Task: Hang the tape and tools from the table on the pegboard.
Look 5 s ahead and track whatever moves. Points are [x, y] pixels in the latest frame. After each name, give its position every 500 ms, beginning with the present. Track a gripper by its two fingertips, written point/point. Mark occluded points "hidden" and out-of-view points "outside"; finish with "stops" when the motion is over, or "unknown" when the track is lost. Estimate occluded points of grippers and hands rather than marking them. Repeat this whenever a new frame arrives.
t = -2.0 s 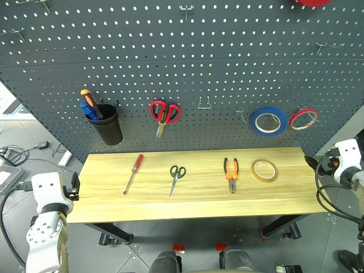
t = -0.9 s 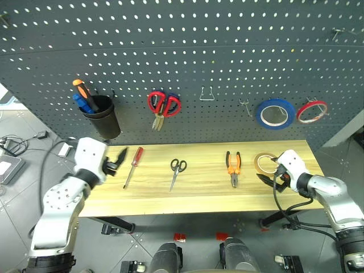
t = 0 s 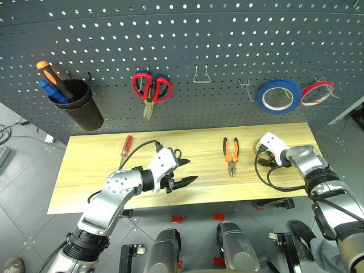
yellow tape roll: [267, 150] [270, 151] [256, 115] [246, 98] [233, 98] [231, 99] [222, 97] [222, 96] [226, 97] stops
orange-handled pliers: [231, 156] [231, 155] [227, 154] [225, 153] [224, 153] [222, 152] [216, 151] [215, 153] [215, 157] [193, 64] [178, 42]
small black-handled scissors: [172, 163] [172, 163] [167, 163] [165, 163] [164, 163] [163, 162] [158, 163] stops
red-handled screwdriver: [123, 156] [123, 155] [121, 156] [118, 159] [117, 159] [114, 161] [108, 164] stops
left gripper: [191, 161]/[198, 176] [199, 162]/[206, 177] [186, 127]/[199, 140] [195, 115]/[206, 130] [175, 118]/[186, 131] [151, 142]/[159, 156] [150, 139]/[157, 153] [149, 137]/[157, 151] [147, 136]/[158, 149] [129, 120]/[144, 130] [127, 111]/[144, 121]
right gripper: [256, 161]/[270, 153] [263, 162]/[268, 159] [239, 136]/[245, 130] [233, 117]/[238, 112] [221, 147]/[237, 127] [207, 155]/[230, 149] [210, 158]/[228, 154] [213, 161]/[224, 158] [213, 165]/[223, 161] [183, 80]/[206, 62] [166, 51]/[193, 35]

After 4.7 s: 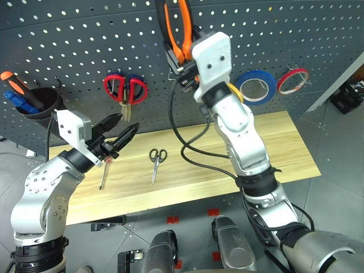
yellow tape roll: [226, 96] [226, 96] [226, 96] [227, 96] [230, 96] [232, 96] [234, 96] [234, 96] [233, 96] [234, 96] [237, 97]
orange-handled pliers: [179, 38] [177, 45] [174, 53] [179, 57] [187, 59] [190, 59] [192, 58] [193, 58] [191, 57] [195, 57] [197, 57]
small black-handled scissors: [156, 164] [157, 164] [157, 163] [158, 163] [160, 162] [161, 161] [160, 161] [158, 158] [149, 140] [130, 111] [126, 100]
red-handled screwdriver: [107, 165] [107, 165] [107, 164] [108, 164] [110, 162] [111, 159] [112, 159] [112, 158] [111, 158] [115, 158] [118, 158]
left gripper: [122, 114]/[139, 123] [130, 110]/[147, 119] [137, 106]/[154, 114] [137, 110]/[157, 119] [130, 133]/[155, 142] [134, 161]/[158, 166] [148, 166]/[163, 169] [152, 162]/[157, 163] [144, 145]/[148, 147] [125, 119]/[130, 120] [120, 108]/[126, 109]
right gripper: [166, 46]/[195, 30] [166, 55]/[192, 39] [167, 64]/[190, 49] [171, 72]/[195, 57] [176, 110]/[198, 91] [173, 162]/[188, 140] [176, 165]/[189, 144] [181, 152]/[197, 136] [182, 151]/[197, 133] [175, 152]/[190, 130] [167, 147]/[182, 121]

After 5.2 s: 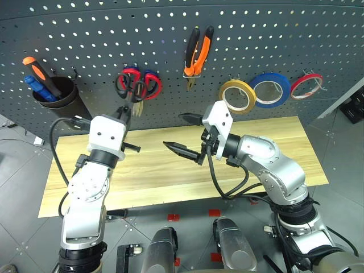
yellow tape roll: [237, 97] [236, 96] [236, 96] [236, 94] [239, 88] [244, 80] [243, 77] [242, 77] [241, 77] stops
orange-handled pliers: [197, 57] [197, 57] [196, 57] [196, 54] [196, 45] [197, 31] [195, 28] [195, 28] [193, 27] [191, 26] [191, 26]
small black-handled scissors: [129, 98] [132, 100] [135, 99] [133, 96] [128, 90] [124, 81] [123, 79] [122, 79] [119, 79] [117, 78] [116, 78]
red-handled screwdriver: [118, 158] [118, 158] [117, 158] [115, 156] [111, 152] [107, 147] stops
left gripper: [123, 106]/[129, 107] [127, 109]/[132, 110] [118, 122]/[139, 124] [103, 144]/[134, 145] [94, 151]/[122, 151] [92, 151]/[119, 150] [93, 153]/[121, 153] [92, 156]/[119, 154] [90, 153]/[117, 151] [89, 148]/[115, 146] [93, 142]/[110, 139]
right gripper: [163, 142]/[179, 115] [160, 137]/[176, 110] [159, 134]/[176, 107] [160, 147]/[177, 120] [149, 159]/[166, 134] [145, 165]/[162, 141] [145, 157]/[163, 133] [149, 153]/[166, 129] stops

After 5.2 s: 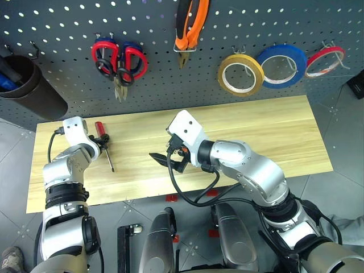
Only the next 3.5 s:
yellow tape roll: [241, 75] [238, 75] [247, 78] [241, 93] [237, 101] [229, 103] [229, 108] [229, 112]
orange-handled pliers: [191, 26] [187, 26] [199, 27] [202, 50] [201, 61] [191, 67] [193, 76] [195, 82]
small black-handled scissors: [117, 78] [114, 78] [125, 78] [137, 90] [140, 97] [134, 104] [139, 109] [143, 113]
red-handled screwdriver: [105, 146] [99, 168] [94, 127] [64, 65] [27, 40] [60, 93] [69, 96] [79, 97]
left gripper: [96, 139]/[107, 136] [95, 159]/[104, 159] [86, 114]/[101, 117] [51, 56]/[72, 57] [6, 15]/[27, 15] [9, 43]/[42, 44] [42, 87]/[78, 86] [84, 130]/[116, 129]
right gripper: [149, 154]/[166, 130] [145, 159]/[160, 133] [140, 157]/[154, 123] [140, 141]/[154, 105] [134, 125]/[150, 90] [133, 125]/[148, 88] [159, 129]/[177, 101] [183, 133]/[204, 113]

